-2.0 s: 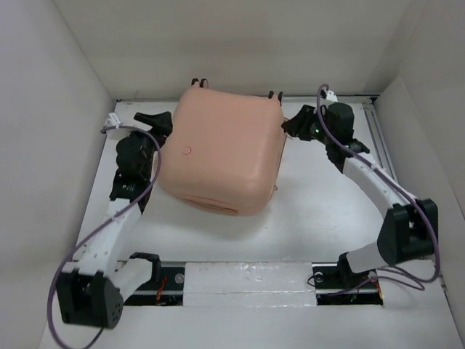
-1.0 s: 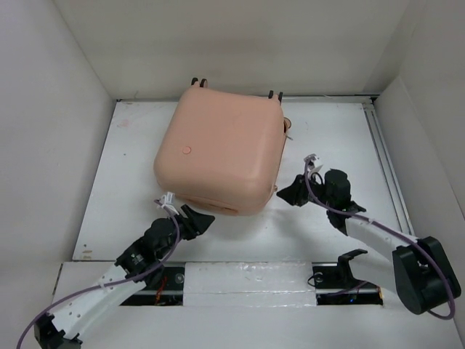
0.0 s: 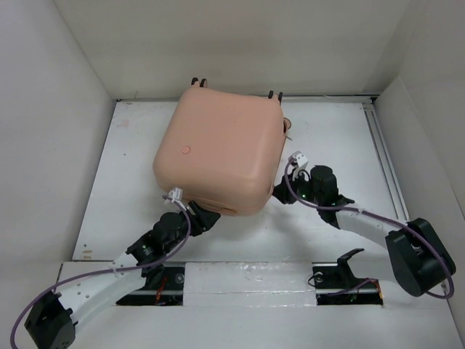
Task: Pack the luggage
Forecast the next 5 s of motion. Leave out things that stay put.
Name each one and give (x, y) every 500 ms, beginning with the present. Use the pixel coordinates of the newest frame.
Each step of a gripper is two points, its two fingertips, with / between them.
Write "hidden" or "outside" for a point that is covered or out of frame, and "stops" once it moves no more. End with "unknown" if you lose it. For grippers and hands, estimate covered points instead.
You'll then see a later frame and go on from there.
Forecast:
pink hard-shell suitcase: (222, 150) (222, 150) (219, 149) (219, 147) (223, 144) (226, 138) (229, 141) (231, 146) (234, 153) (237, 155) (247, 153)
robot's left gripper: (209, 218)/(218, 214) (211, 213)/(219, 210) (211, 211)/(220, 209) (212, 212)/(218, 210) (220, 209)/(226, 208) (226, 202)/(232, 201) (211, 185)/(230, 187) (153, 133)/(167, 118) (158, 168)/(166, 157) (165, 154)/(174, 145) (190, 162)/(198, 155)
robot's right gripper: (269, 191)/(273, 188) (271, 189)/(276, 185) (265, 190)/(268, 185) (263, 192)/(263, 192) (253, 208)/(253, 208) (237, 206)/(237, 206) (243, 209)/(243, 209) (252, 216)/(252, 216) (268, 225)/(268, 225) (222, 233)/(222, 233) (239, 225)/(239, 224)

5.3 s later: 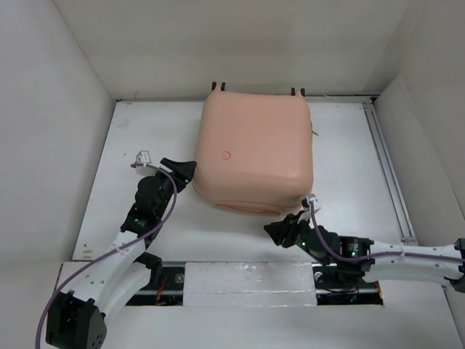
pink hard-shell suitcase: (254, 151) (254, 150) (254, 148) (254, 145) (250, 145) (253, 143) (260, 141) (264, 141) (263, 140) stops
robot's left gripper: (186, 169)/(194, 162) (186, 168)/(194, 161) (187, 167)/(195, 161) (187, 166)/(196, 160) (187, 161)/(196, 155) (177, 154)/(186, 146) (203, 164)/(212, 160) (191, 177)/(202, 171) (185, 184)/(196, 177) (192, 183)/(202, 177) (196, 181)/(206, 176)
robot's right gripper: (264, 225)/(270, 224) (278, 212)/(285, 212) (281, 203)/(286, 203) (281, 202)/(282, 202) (274, 206)/(274, 206) (238, 207)/(238, 207) (272, 191)/(274, 190) (284, 207)/(291, 206) (291, 194)/(299, 194) (289, 191)/(294, 190) (289, 192)/(289, 192)

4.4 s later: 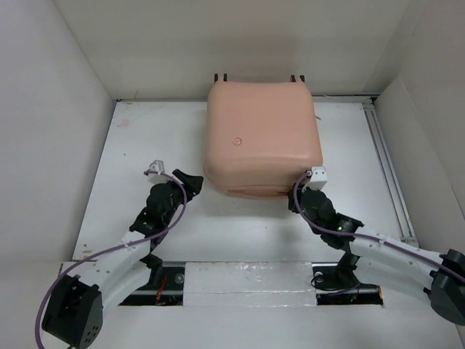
pink hard-shell suitcase: (263, 139) (262, 138) (259, 138) (256, 138) (254, 138) (254, 138) (254, 138) (254, 138) (248, 138) stops
robot's left gripper: (191, 183)/(201, 177) (193, 182)/(203, 177) (205, 180)/(215, 176) (222, 182)/(226, 181) (244, 202)/(254, 203) (255, 204)/(266, 207) (257, 201)/(262, 201) (251, 200)/(253, 200) (234, 199)/(237, 199) stops
robot's right gripper: (289, 191)/(296, 191) (292, 191)/(292, 191) (272, 200)/(272, 200) (252, 202)/(252, 202) (260, 205)/(267, 201) (261, 199)/(269, 195) (266, 188)/(274, 185) (252, 151)/(260, 148) (260, 147)/(266, 145) (284, 162)/(300, 157) (262, 220)/(270, 215)

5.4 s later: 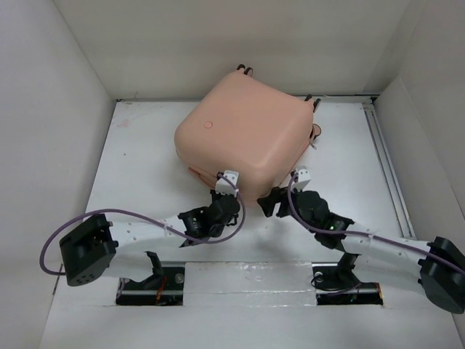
pink hard-shell suitcase: (246, 137) (239, 132) (239, 132) (239, 132) (240, 136) (237, 146) (240, 151) stops
robot's left gripper: (231, 194)/(234, 195) (203, 183)/(207, 182) (186, 134)/(205, 121) (156, 98)/(167, 86) (177, 131)/(185, 122) (167, 164)/(175, 154) (173, 174)/(184, 166) (181, 182)/(186, 180) (192, 203)/(196, 200) (195, 203)/(200, 201) (197, 204)/(202, 202)
robot's right gripper: (259, 197)/(276, 193) (285, 172)/(301, 172) (295, 171)/(295, 171) (304, 161)/(304, 161) (293, 150)/(293, 150) (292, 139)/(292, 139) (274, 106)/(290, 102) (293, 181)/(293, 181) (291, 190)/(297, 188) (291, 193)/(299, 190) (290, 194)/(290, 194)

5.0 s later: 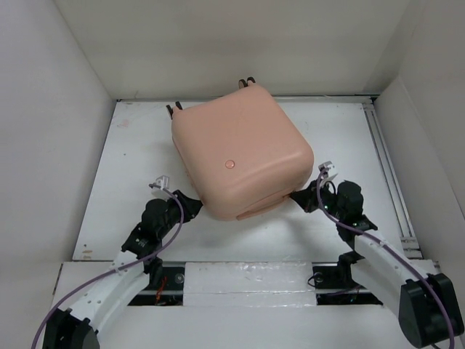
pink hard-shell suitcase: (241, 151) (243, 152) (247, 152) (250, 150) (254, 150) (255, 154) (255, 156) (255, 156) (255, 156) (252, 156) (244, 155)
robot's left gripper: (197, 204)/(202, 202) (201, 206)/(206, 205) (217, 220)/(222, 220) (211, 216)/(221, 214) (173, 152)/(188, 136) (179, 113)/(190, 93) (182, 124)/(192, 104) (190, 119)/(193, 103) (189, 114)/(189, 102) (187, 116)/(187, 106) (159, 148)/(159, 139)
robot's right gripper: (290, 194)/(290, 194) (279, 205)/(279, 205) (243, 226)/(243, 226) (228, 221)/(228, 221) (233, 225)/(233, 225) (239, 231)/(239, 231) (240, 231)/(240, 231) (240, 231)/(240, 231) (240, 232)/(240, 232) (245, 229)/(245, 229) (276, 209)/(276, 209)

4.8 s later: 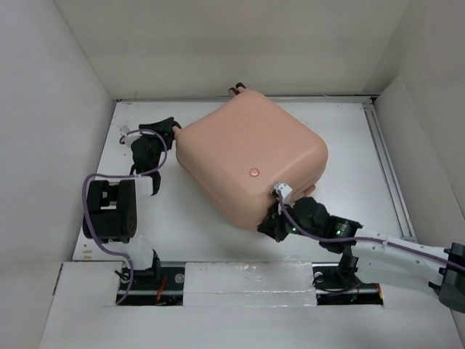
pink hard-shell suitcase: (251, 157) (237, 153) (228, 148) (231, 148) (234, 148) (235, 147) (235, 146) (234, 146) (233, 148) (232, 150) (238, 158)
robot's left gripper: (173, 128)/(173, 119) (156, 162)/(158, 154) (144, 168)/(147, 159) (147, 171)/(152, 162) (155, 169)/(160, 162) (155, 167)/(161, 159) (156, 166)/(161, 157) (155, 164)/(161, 155) (155, 164)/(161, 155) (146, 161)/(151, 152) (152, 166)/(158, 157)
robot's right gripper: (257, 225)/(257, 225) (286, 194)/(286, 194) (276, 201)/(276, 201) (272, 209)/(272, 209) (245, 193)/(245, 193) (287, 201)/(291, 200) (290, 194)/(297, 191) (286, 192)/(289, 190) (288, 191)/(288, 191) (277, 208)/(277, 208) (280, 216)/(280, 216)

